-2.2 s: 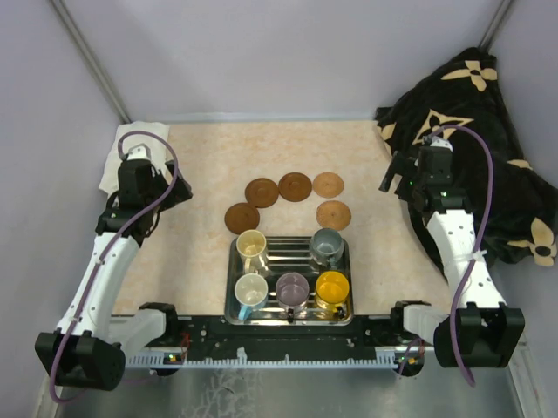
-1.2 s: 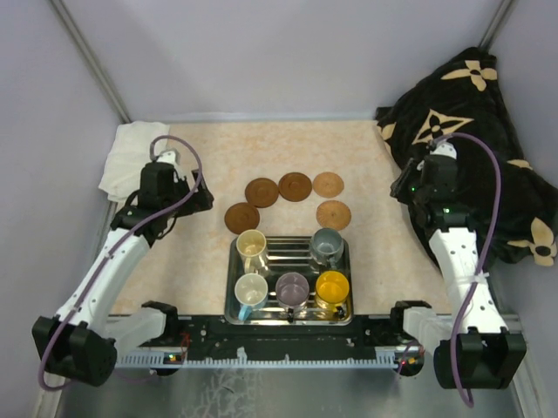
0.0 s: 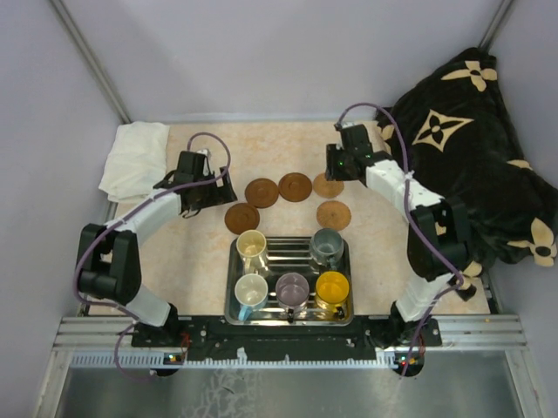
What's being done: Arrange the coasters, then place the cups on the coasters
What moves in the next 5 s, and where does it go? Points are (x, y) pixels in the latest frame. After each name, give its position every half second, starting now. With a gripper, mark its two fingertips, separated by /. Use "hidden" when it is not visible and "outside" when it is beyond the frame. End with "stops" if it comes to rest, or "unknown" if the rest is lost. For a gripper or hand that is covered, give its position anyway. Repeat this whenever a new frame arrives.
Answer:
light tan coaster: (328, 185) (328, 185) (333, 185) (349, 187) (364, 189) (367, 191) (368, 190) (368, 190) (368, 190) hidden (370, 191)
light tan coaster: (333, 215) (333, 215) (333, 215) (333, 215) (333, 215) (333, 215) (333, 215) (332, 213) (330, 205) (332, 193) (338, 190)
robot's left gripper: (211, 204)/(236, 198) (212, 200)/(237, 194) (214, 201)/(238, 194) (215, 202)/(239, 196) (214, 201)/(238, 195) (205, 196)/(231, 191) (201, 204)/(227, 199) (201, 207)/(227, 201) (202, 210)/(228, 204) stops
robot's right gripper: (326, 176)/(337, 176) (327, 183)/(336, 182) (334, 188)/(343, 188) (357, 193)/(366, 194) (366, 193)/(376, 194) (366, 193)/(376, 194) (349, 215)/(351, 215) (339, 222)/(342, 221) (331, 211)/(333, 211) (337, 198)/(339, 198) (339, 197)/(341, 197)

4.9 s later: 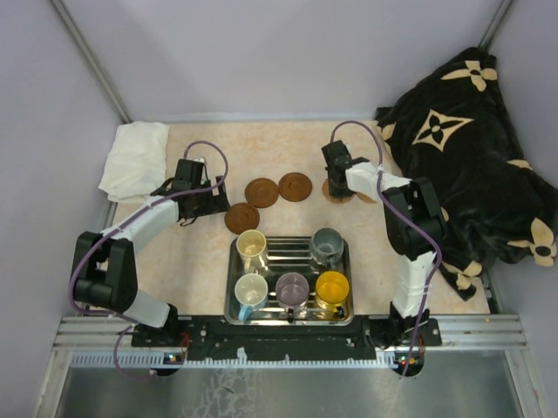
dark brown coaster: (242, 218) (242, 218) (242, 218) (242, 218) (242, 218) (242, 218) (242, 218) (242, 218) (239, 217) (234, 212) (223, 196)
robot's left gripper: (202, 212)/(229, 207) (203, 213)/(229, 207) (203, 213)/(229, 207) (203, 212)/(229, 207) (202, 213)/(228, 207) (205, 223)/(231, 217) (204, 226)/(231, 220) (209, 222)/(236, 218) (213, 219)/(234, 215) (216, 214)/(227, 211) (200, 195)/(210, 192)
robot's right gripper: (340, 197)/(342, 197) (338, 197)/(340, 197) (334, 199)/(336, 199) (339, 198)/(342, 197) (335, 167)/(341, 166) (329, 168)/(344, 166) (332, 174)/(346, 172) (331, 177)/(346, 176) (332, 181)/(346, 180) (332, 182)/(346, 180) (314, 183)/(323, 181)

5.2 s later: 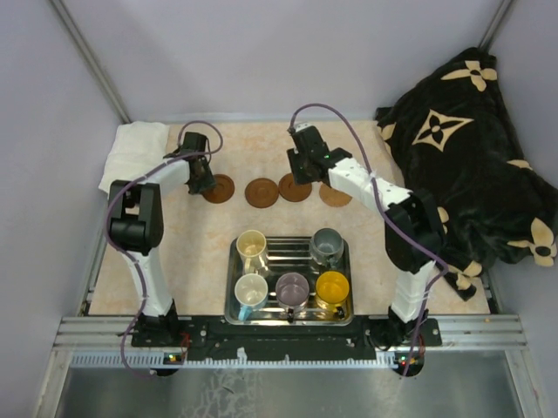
robot's right gripper: (296, 179)/(304, 176) (268, 183)/(276, 180) (265, 191)/(269, 190) (259, 196)/(262, 195) (254, 195)/(257, 193) (250, 191)/(253, 190) (249, 191)/(253, 189) (249, 191)/(252, 189) (251, 189)/(254, 188) (264, 174)/(267, 173) (294, 190)/(297, 189)

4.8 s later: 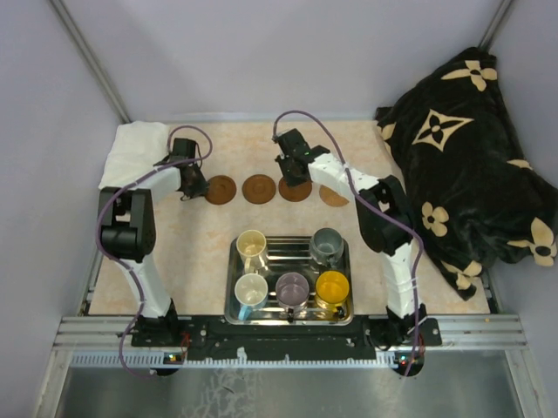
robot's left gripper: (203, 195)/(206, 193) (194, 203)/(209, 196) (194, 203)/(208, 196) (193, 194)/(207, 188) (192, 189)/(207, 182) (192, 187)/(207, 181) (193, 188)/(207, 182) (195, 191)/(209, 185) stops
robot's right gripper: (289, 185)/(292, 183) (302, 188)/(305, 187) (299, 179)/(302, 178) (297, 186)/(299, 185) (297, 189)/(299, 188) (299, 191)/(301, 190) (296, 167)/(298, 166) (321, 195)/(324, 194) (331, 194)/(334, 194) (331, 193)/(334, 193) (329, 189)/(332, 188)

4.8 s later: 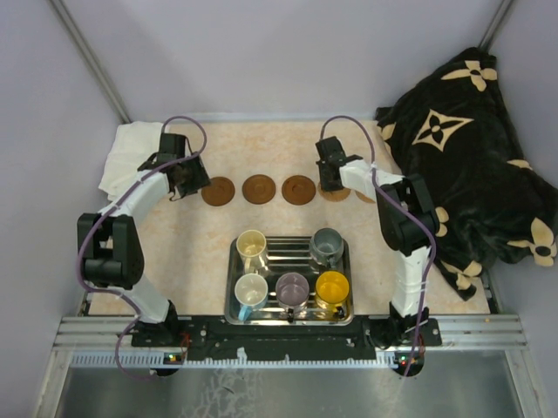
robot's left gripper: (197, 191)/(212, 184) (197, 191)/(211, 184) (197, 191)/(211, 184) (197, 192)/(211, 185) (197, 192)/(211, 185) (197, 193)/(211, 186) (198, 193)/(212, 186) (197, 193)/(211, 186) (197, 194)/(211, 187) (197, 195)/(211, 189) (185, 178)/(203, 171)
robot's right gripper: (329, 189)/(332, 189) (329, 189)/(332, 189) (331, 188)/(334, 188) (335, 189)/(338, 189) (335, 189)/(338, 189) (332, 190)/(335, 190) (330, 190)/(333, 190) (330, 190)/(333, 190) (332, 192)/(336, 191) (336, 170)/(342, 170) (360, 145)/(394, 149)

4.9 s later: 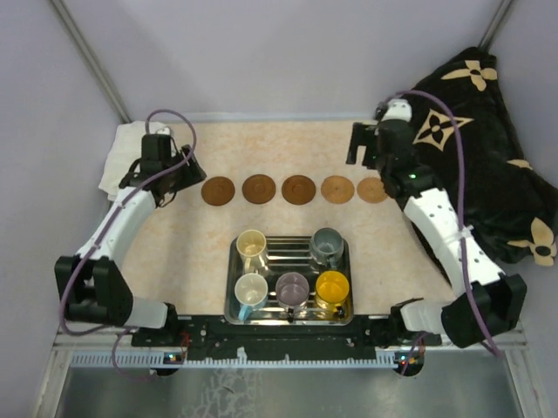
grey-green mug: (327, 246) (327, 246) (327, 246) (327, 246) (327, 246) (327, 246) (322, 245) (320, 243) (331, 205) (348, 182) (366, 168)
robot's left gripper: (187, 182)/(205, 175) (181, 179)/(201, 174) (193, 199)/(206, 196) (192, 210)/(206, 208) (197, 218)/(209, 215) (202, 227)/(214, 224) (203, 228)/(215, 225) (203, 227)/(216, 224) (203, 227)/(216, 224) (206, 225)/(219, 222) (208, 223)/(221, 220)
robot's right gripper: (353, 149)/(388, 151) (362, 175)/(393, 178) (367, 210)/(393, 213) (356, 225)/(380, 227) (339, 239)/(361, 238) (336, 239)/(354, 239) (331, 241)/(343, 241) (336, 242)/(337, 242) (343, 196)/(345, 196) (383, 171)/(384, 171) (384, 164)/(385, 164)

